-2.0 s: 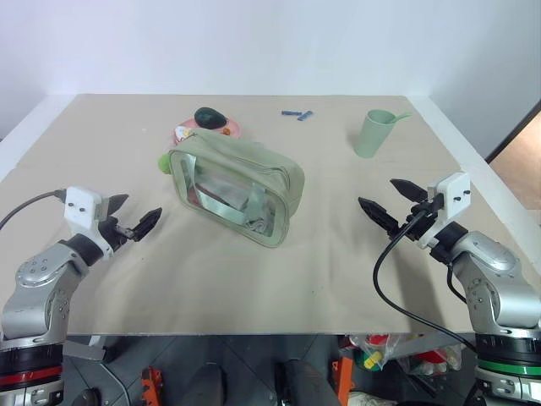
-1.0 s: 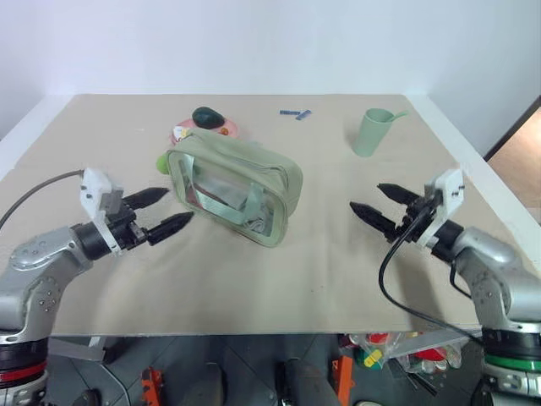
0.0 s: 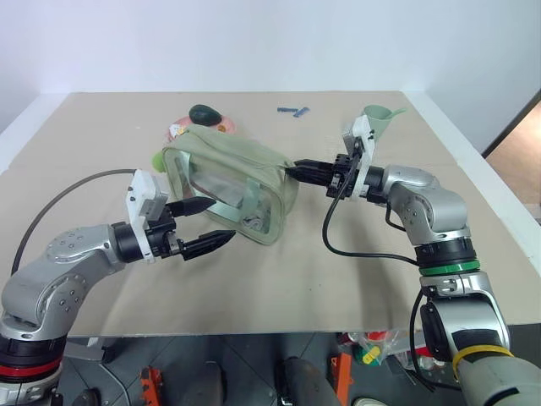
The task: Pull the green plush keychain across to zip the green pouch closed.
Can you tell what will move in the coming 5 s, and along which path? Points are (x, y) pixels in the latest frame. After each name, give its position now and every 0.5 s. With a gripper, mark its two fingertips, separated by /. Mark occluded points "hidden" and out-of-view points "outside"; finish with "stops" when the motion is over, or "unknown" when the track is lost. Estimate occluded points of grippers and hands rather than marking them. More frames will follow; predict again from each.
green zip pouch: (231, 183) (243, 177) (255, 173) (251, 173) (251, 173) (247, 181) (246, 195) (251, 196) stops
green plush keychain: (162, 162) (176, 157) (187, 160) (183, 160) (183, 160) (177, 179) (172, 207) (174, 208) (172, 206) (167, 202) (189, 186)
left gripper: (216, 200)/(236, 232) (221, 199)/(240, 231) (226, 199)/(246, 230) (221, 184)/(243, 216) (218, 187)/(240, 218) (214, 188)/(237, 218) (199, 184)/(221, 211) (167, 175)/(188, 195) (136, 185)/(167, 202) (166, 202)/(170, 207) (185, 189)/(189, 193)
right gripper: (293, 162)/(285, 170) (305, 144)/(296, 157) (321, 122)/(311, 142) (326, 144)/(306, 172) (308, 165)/(292, 181) (303, 173)/(293, 180) (308, 179)/(298, 188) (316, 182)/(307, 190) stops

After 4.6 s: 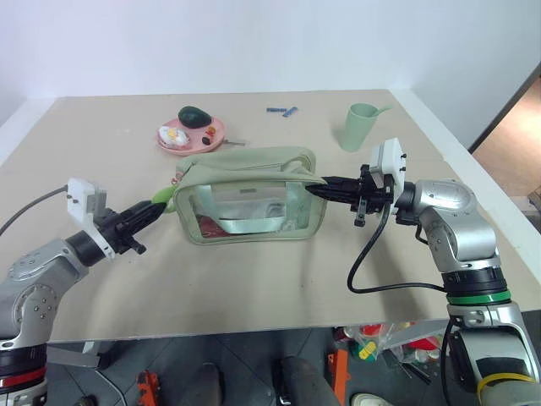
green zip pouch: (249, 195) (252, 196) (254, 196) (255, 196) (255, 196) (260, 196) (265, 197) (270, 196) (272, 196) (282, 193) (286, 192)
green plush keychain: (164, 200) (196, 183) (227, 167) (230, 160) (227, 156) (231, 153) (235, 158) (239, 158) (243, 150) (295, 126) (384, 163)
left gripper: (162, 201)/(167, 204) (191, 186)/(195, 190) (219, 170)/(223, 177) (212, 172)/(221, 183) (200, 180)/(206, 187) (197, 183)/(202, 187) (203, 189)/(207, 193) (208, 188)/(212, 191) (210, 187)/(215, 189) (218, 183)/(223, 186) (224, 185)/(230, 188)
right gripper: (314, 179)/(305, 188) (315, 181)/(307, 189) (317, 182)/(308, 191) (317, 182)/(309, 191) (317, 182)/(309, 190) (317, 172)/(307, 191) (292, 101)/(280, 155) (248, 141)/(239, 181) (251, 149)/(245, 160) (300, 117)/(295, 126) (388, 156)/(384, 162)

